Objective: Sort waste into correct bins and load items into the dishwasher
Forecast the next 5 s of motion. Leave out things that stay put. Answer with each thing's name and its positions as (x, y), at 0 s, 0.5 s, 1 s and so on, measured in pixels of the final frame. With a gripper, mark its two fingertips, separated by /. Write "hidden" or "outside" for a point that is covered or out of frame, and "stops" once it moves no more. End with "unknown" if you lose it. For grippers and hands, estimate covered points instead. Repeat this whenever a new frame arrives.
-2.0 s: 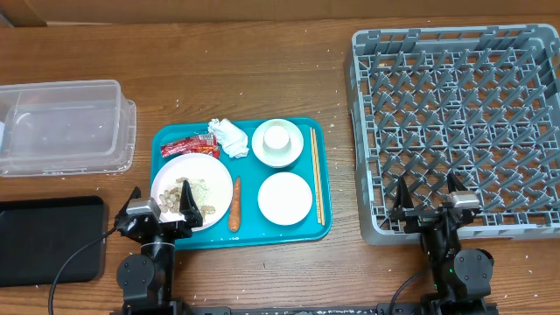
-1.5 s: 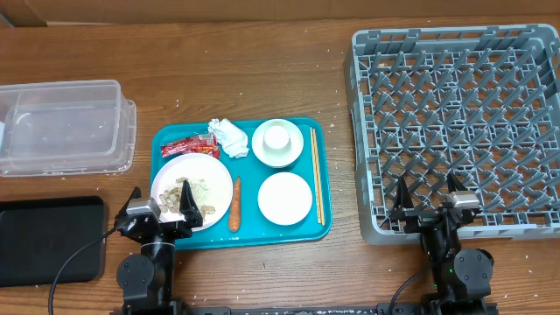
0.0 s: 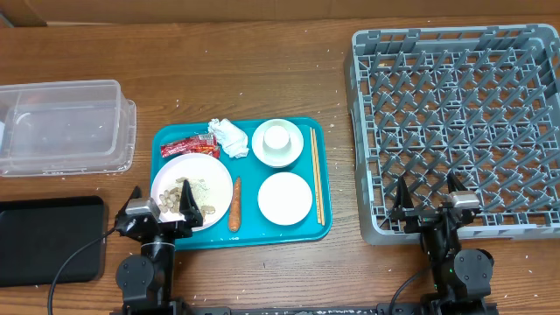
red snack wrapper: (190, 146) (190, 146) (190, 146) (190, 146) (190, 146) (190, 146) (190, 146) (192, 146) (190, 149) (168, 135) (93, 124)
orange carrot: (235, 205) (235, 205) (235, 205) (235, 205) (235, 205) (235, 205) (235, 205) (239, 205) (245, 205) stops
robot's left gripper: (141, 188)/(186, 182) (199, 182)/(226, 198) (206, 141)/(234, 147) (133, 137)/(179, 117) (144, 140)/(184, 118) (166, 153)/(192, 131) (174, 153)/(195, 129) (181, 155)/(199, 133) (187, 151)/(194, 142) (176, 123)/(176, 123) (86, 105)/(89, 99)

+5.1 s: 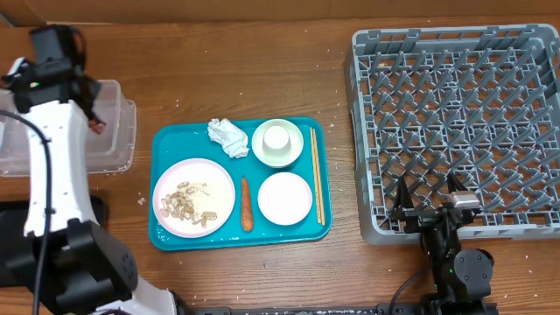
crumpled white napkin: (228, 137) (228, 137) (228, 137) (229, 139) hidden hidden (55, 146) stops
robot's left gripper: (67, 111)/(71, 103) (78, 123)/(93, 96) (201, 118)/(235, 93) (211, 137)/(238, 116) (220, 145)/(231, 136) (166, 80)/(166, 80) (42, 129)/(57, 98) (106, 122)/(123, 90) (171, 165)/(205, 147) (207, 188)/(238, 173) (213, 183)/(238, 169)

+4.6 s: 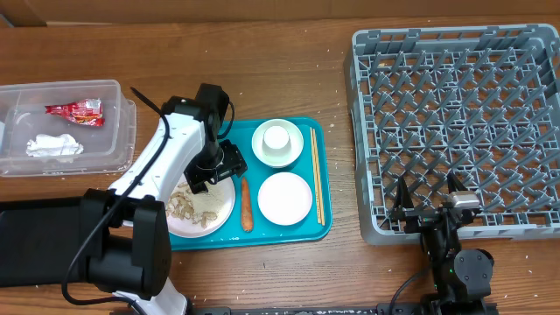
large pale pink plate: (194, 198) (194, 198) (194, 198) (194, 198) (194, 198) (193, 199) (189, 201) (179, 196) (148, 184) (103, 178) (51, 195)
rice and peanut scraps: (188, 203) (188, 203) (188, 203) (188, 203) (188, 203) (187, 204) (185, 206) (174, 202) (142, 190) (96, 186) (51, 209)
robot's left gripper: (208, 190)/(238, 175) (214, 180)/(235, 168) (215, 187)/(234, 177) (221, 182)/(236, 175) (223, 182)/(237, 176) (221, 190)/(235, 184) (225, 185)/(225, 185) (217, 179)/(217, 179) (200, 170)/(200, 170) (144, 155)/(144, 155) (71, 155)/(71, 155)

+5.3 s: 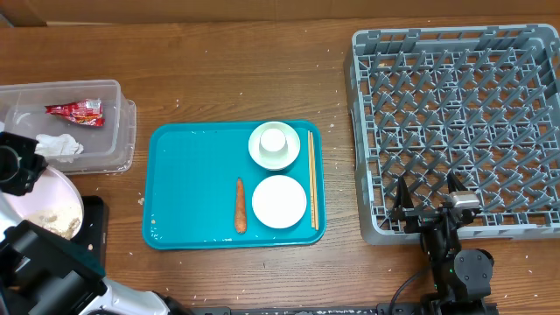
large pale pink plate: (39, 205) (41, 206) (35, 206) (33, 203) (65, 194) (103, 185) (163, 174) (179, 178) (186, 182) (192, 185) (192, 185)
rice and peanut scraps: (46, 223) (64, 245) (65, 247) (65, 245) (65, 242) stops
robot's left gripper: (45, 165)/(45, 164) (17, 176)/(17, 176) outside outside (1, 173)/(1, 173) (99, 152)/(99, 152) (199, 152)/(199, 152) (216, 166)/(217, 166) (216, 175)/(218, 174) (227, 191)/(241, 190) (196, 201)/(242, 193)

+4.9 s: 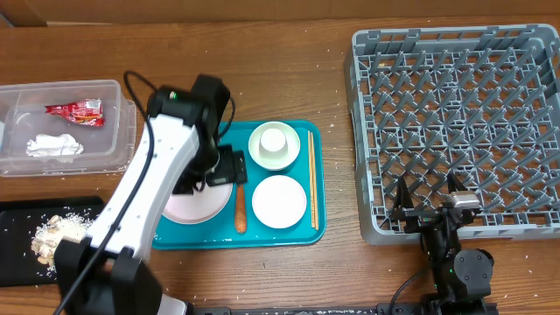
orange carrot: (240, 207) (239, 207) (237, 207) (237, 207) (235, 203) (200, 203) (120, 217) (56, 230) (59, 235) (65, 235) (65, 235)
robot's left gripper: (196, 192)/(239, 184) (222, 227)/(249, 221) (225, 215)/(246, 210) (233, 213)/(248, 210) (232, 221)/(236, 221) (204, 176)/(209, 175) (39, 207)/(41, 201) (64, 234)/(65, 229) (59, 247)/(63, 231) (59, 226)/(61, 210) (52, 223)/(56, 173)

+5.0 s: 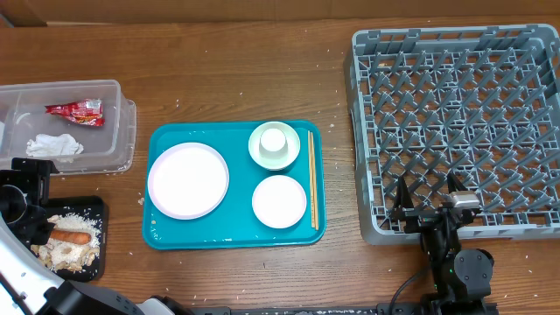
robot's right gripper: (401, 179)/(448, 174) (362, 209)/(395, 179) (366, 242)/(378, 197) (368, 158)/(395, 136) (260, 147)/(302, 135) (255, 132)/(296, 123) (254, 141)/(294, 132) (253, 152)/(289, 143) (258, 148)/(291, 140) (261, 143)/(288, 137) (275, 113)/(301, 109)

